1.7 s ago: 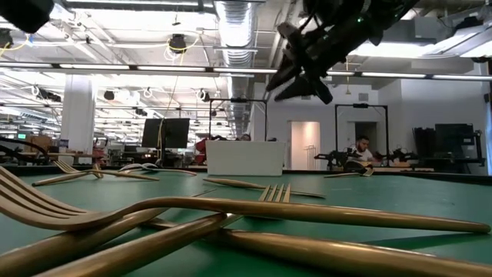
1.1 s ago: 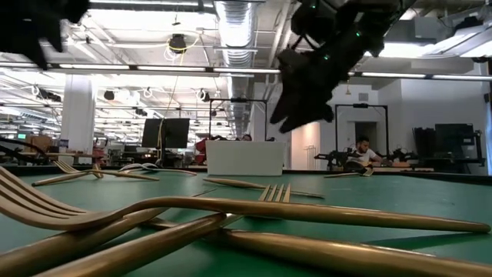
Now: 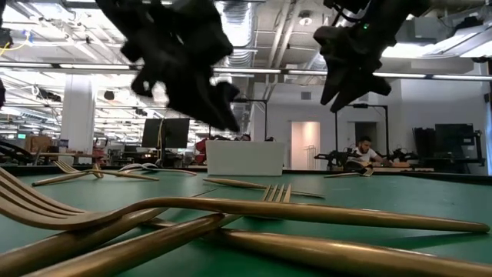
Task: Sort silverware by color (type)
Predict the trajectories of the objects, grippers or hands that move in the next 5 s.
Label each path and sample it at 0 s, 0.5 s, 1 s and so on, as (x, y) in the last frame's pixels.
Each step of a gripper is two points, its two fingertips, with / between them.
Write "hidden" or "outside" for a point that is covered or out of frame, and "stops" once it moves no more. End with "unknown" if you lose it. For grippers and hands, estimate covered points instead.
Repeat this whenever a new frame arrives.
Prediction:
gold knife: (261, 187) (259, 187) (251, 152) (238, 111) hidden hidden hidden hidden hidden hidden hidden
robot's left gripper: (237, 128)/(226, 127) (240, 185)/(233, 186) (237, 181)/(236, 181) (239, 92)/(239, 92) (224, 137)/(224, 137) (231, 128)/(232, 128) (225, 123)/(227, 120) (220, 44)/(219, 40) (210, 38)/(209, 32) (208, 41)/(208, 35) (199, 51)/(199, 47)
robot's right gripper: (321, 103)/(331, 111) (328, 107)/(339, 116) (328, 108)/(340, 116) (326, 107)/(337, 115) (320, 104)/(331, 112) (319, 103)/(331, 111) (317, 102)/(332, 112) (292, 53)/(303, 61) (306, 83)/(316, 87) (329, 142)/(338, 144) (349, 164)/(360, 164)

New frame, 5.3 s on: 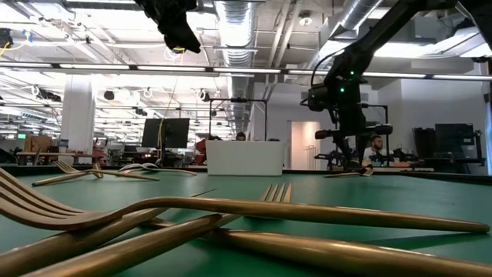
gold fork: (351, 173) (351, 173) (349, 173) (347, 172) (379, 110) hidden hidden hidden hidden hidden hidden
robot's left gripper: (200, 51)/(199, 47) (200, 51)/(199, 47) (197, 53)/(197, 48) (197, 53)/(196, 49) (198, 52)/(199, 46) (225, 22)/(228, 13) outside outside outside outside outside
robot's right gripper: (351, 164)/(361, 164) (348, 166)/(358, 166) (346, 183)/(357, 182) (341, 177)/(342, 177) (352, 122)/(353, 122) (432, 45)/(433, 46) outside outside outside/(489, 21) outside/(337, 37) (348, 104)/(326, 138)

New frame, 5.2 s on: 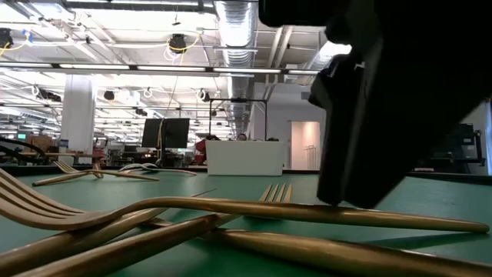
gold fork: (223, 206) (229, 202) (315, 67) hidden hidden hidden hidden hidden hidden hidden hidden
gold fork: (175, 235) (152, 233) (135, 229) stops
robot's left gripper: outside (96, 20)/(94, 8) (108, 9)/outside outside outside outside outside outside outside (189, 3)/outside (192, 5)/outside
robot's right gripper: (352, 194)/(328, 197) (346, 231)/(339, 228) (344, 80)/(343, 82) outside outside outside outside outside outside outside outside

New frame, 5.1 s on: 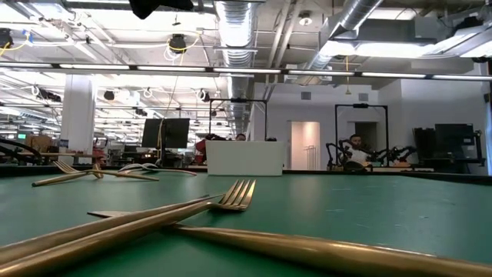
gold fork: (135, 229) (135, 229) (135, 229) (139, 211) (142, 198) (142, 199) (140, 201) (139, 197) (143, 200) (146, 202) (140, 202)
robot's left gripper: (191, 5)/outside (177, 7)/outside (154, 11)/outside (148, 17)/outside (143, 19)/outside (143, 20)/outside (142, 20)/outside (146, 16)/outside (145, 15)/outside (145, 14)/outside (151, 18)/outside
robot's right gripper: outside (462, 29)/(486, 56) (264, 79)/(289, 110) (229, 172)/(260, 199) (232, 146)/(262, 169) (277, 177)/(301, 185) (266, 186)/(286, 200) (264, 181)/(278, 190) (257, 155)/(287, 175) (257, 160)/(284, 178) (255, 176)/(281, 193)

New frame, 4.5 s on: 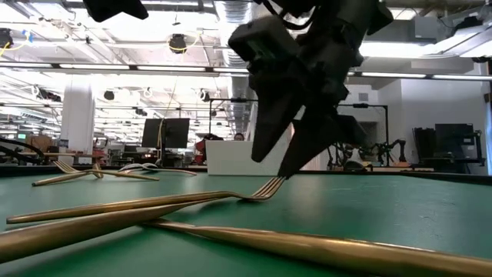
gold fork: (146, 202) (140, 202) (112, 201) (105, 202) (98, 203) (98, 203) (100, 203) (116, 177) (167, 49) hidden hidden
gold knife: (94, 225) (96, 228) (106, 239) (105, 241) (108, 239) (108, 239) (109, 239) (107, 240) (79, 240) (74, 240) (74, 240)
gold knife: (306, 248) (306, 248) (306, 248) (306, 248) (306, 248) (306, 248) (290, 249) (221, 252) (193, 252) (187, 252) (187, 252)
robot's left gripper: (145, 14)/outside (151, 18)/outside (153, 20)/(152, 2) (153, 20)/(152, 2) (132, 15)/outside (99, 120)/(91, 105) (91, 214)/(78, 211) (77, 234)/(76, 235) (192, 44)/(192, 44) outside outside
robot's right gripper: (257, 160)/(284, 178) (255, 176)/(281, 193) (257, 191)/(263, 195) (213, 164)/(236, 189) (199, 150)/(226, 179) (190, 80)/(210, 104) (244, 50)/(259, 66) (242, 24)/(258, 43) outside outside outside

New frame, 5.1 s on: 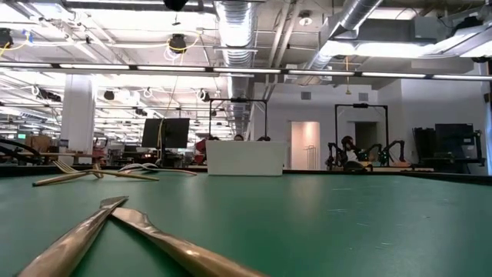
silver utensil: (158, 169) (158, 169) (158, 169) (158, 169) (158, 169) (158, 169) (158, 169) (158, 165) (163, 144) (167, 123) (171, 106)
robot's left gripper: outside (215, 11)/outside (215, 22)/(219, 5) (214, 22)/(217, 5) (185, 40)/(190, 31) (167, 24)/(171, 17) (153, 96)/(157, 95) (156, 164)/(158, 165) (157, 171)/(157, 172) (155, 166)/(155, 166) (185, 86)/(185, 86)
robot's right gripper: outside outside outside outside outside outside/(304, 12) (231, 40)/(238, 55) (252, 70)/(260, 81) (258, 75)/(267, 86) (255, 65)/(263, 76) (248, 50)/(254, 61)

